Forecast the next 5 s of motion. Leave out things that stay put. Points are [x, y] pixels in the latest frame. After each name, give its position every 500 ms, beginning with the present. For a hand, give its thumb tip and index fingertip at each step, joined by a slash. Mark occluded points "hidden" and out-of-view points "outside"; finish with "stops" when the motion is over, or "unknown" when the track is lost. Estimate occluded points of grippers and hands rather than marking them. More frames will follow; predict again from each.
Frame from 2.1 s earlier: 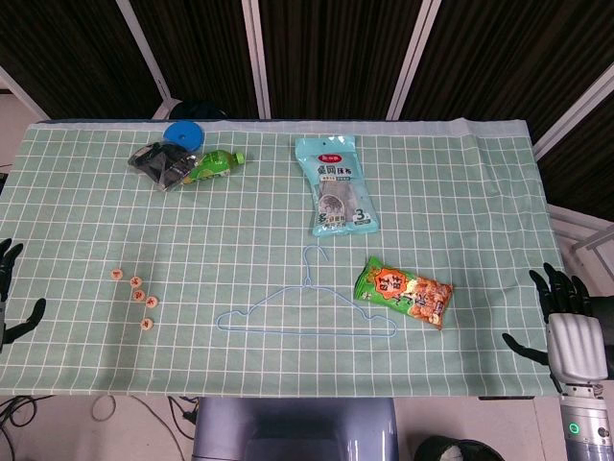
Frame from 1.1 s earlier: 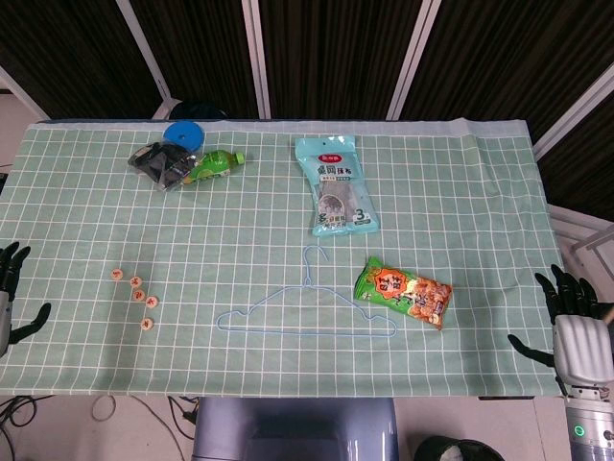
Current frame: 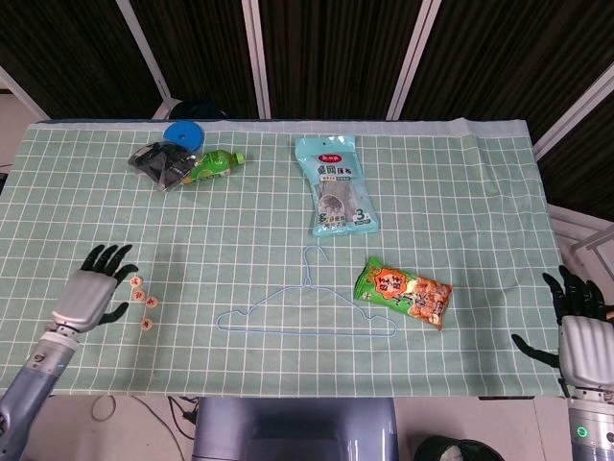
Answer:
round wooden chess piece: [152, 302] [152, 302] [152, 302] [152, 302] [152, 302] [152, 302] [151, 302] [145, 306] [133, 321] [140, 323] [146, 322]
left robot hand: [127, 303]/[137, 269] [147, 307]/[156, 281] [148, 308]/[154, 285] [149, 309]/[155, 288] [151, 309]/[156, 290] [151, 308]/[155, 294] [150, 308]/[154, 295] [145, 314]/[150, 300] [131, 328]/[137, 314] [139, 329]/[144, 315] [144, 329]/[149, 315]

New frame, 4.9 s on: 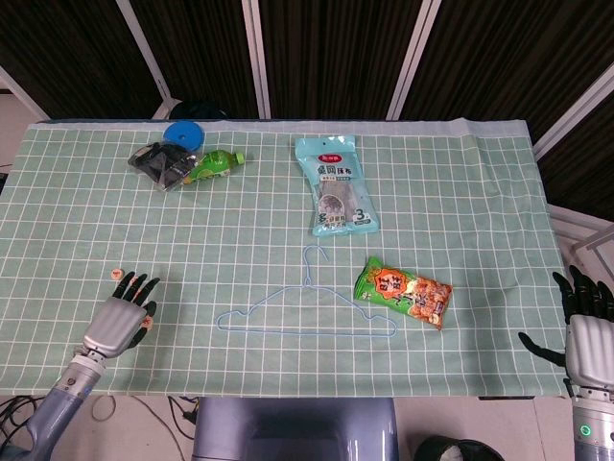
left robot hand: [145, 328]/[150, 315] [143, 330]/[149, 317] [142, 330]/[147, 317] [141, 329]/[147, 315] [141, 331]/[147, 317] [140, 332]/[147, 318] [137, 329]/[142, 314] [131, 330]/[137, 315] [134, 331]/[140, 317] [132, 328]/[138, 314] [132, 311]/[140, 290]

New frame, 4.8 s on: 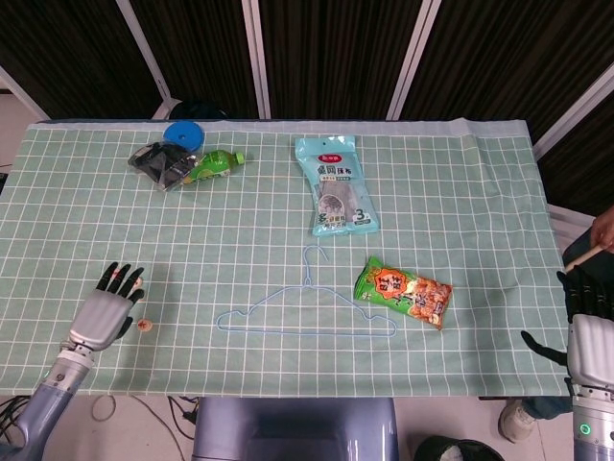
round wooden chess piece: [138, 295] [138, 295] [138, 295] [138, 296] [138, 297] [139, 295] [138, 312] [136, 324] [138, 325] stops
left robot hand: [130, 318]/[139, 297] [133, 301]/[141, 280] [136, 301]/[143, 283] [136, 302]/[141, 287] [135, 303]/[140, 289] [137, 302]/[142, 288] [135, 319]/[141, 305] [133, 331]/[138, 317] [134, 332]/[139, 318] stops

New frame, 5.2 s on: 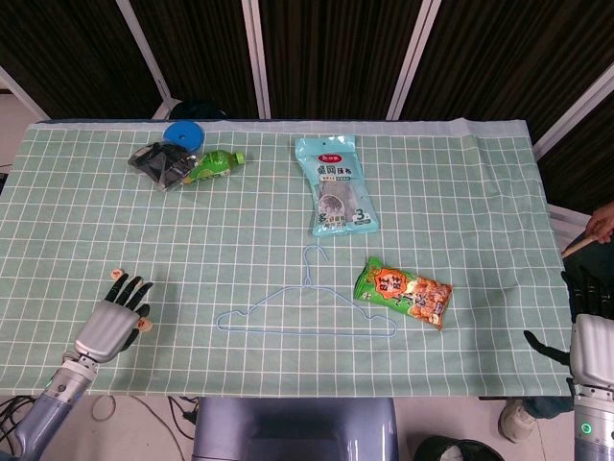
round wooden chess piece: [135, 281] [135, 281] [135, 281] [135, 281] [135, 282] [134, 282] [130, 283] [130, 282] [136, 292] [133, 315] [137, 322]
left robot hand: [137, 329]/[144, 316] [136, 329]/[144, 312] [126, 304]/[135, 282] [130, 289]/[137, 270] [132, 287]/[137, 271] [136, 291]/[140, 278] [132, 290]/[135, 278] [131, 289]/[135, 277] [138, 299]/[142, 286] [132, 322]/[138, 309] [136, 328]/[140, 316]

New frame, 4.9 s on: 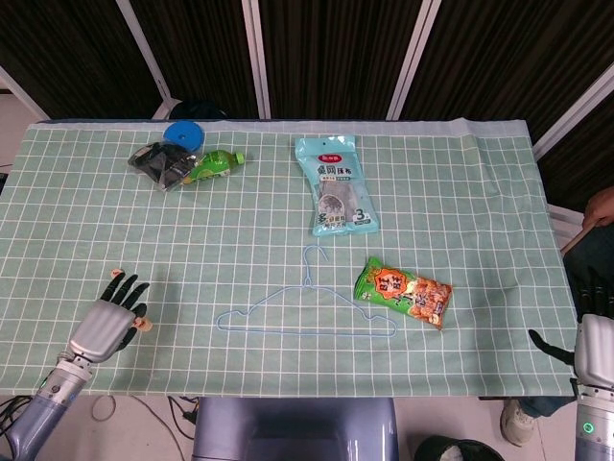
left robot hand: [135, 328]/[140, 316] [137, 328]/[142, 317] [138, 328]/[144, 316] [139, 327]/[144, 315] [135, 323]/[143, 307] [114, 302]/[122, 279] [108, 285]/[114, 261] [115, 282]/[119, 263] [117, 284]/[120, 268] stops

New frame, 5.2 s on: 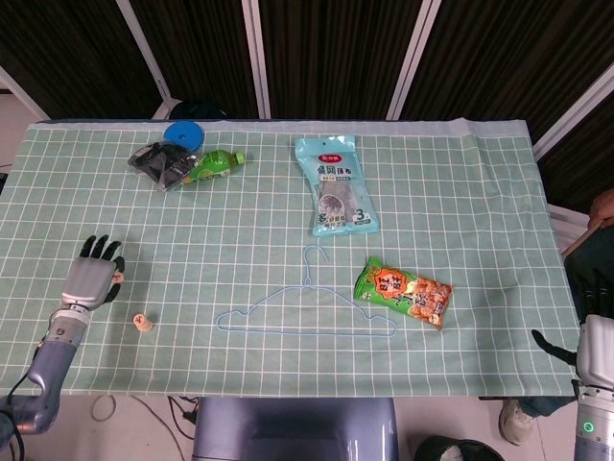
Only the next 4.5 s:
round wooden chess piece: [117, 278] [134, 289] [145, 307] [138, 318] stops
left robot hand: [118, 284]/[121, 271] [135, 296]/[139, 282] [144, 315]/[150, 300] [135, 325]/[141, 311] [134, 326]/[139, 313] [135, 327]/[141, 315] [136, 327]/[142, 315] [135, 327]/[141, 315] [135, 327]/[142, 313] [130, 321]/[144, 287]

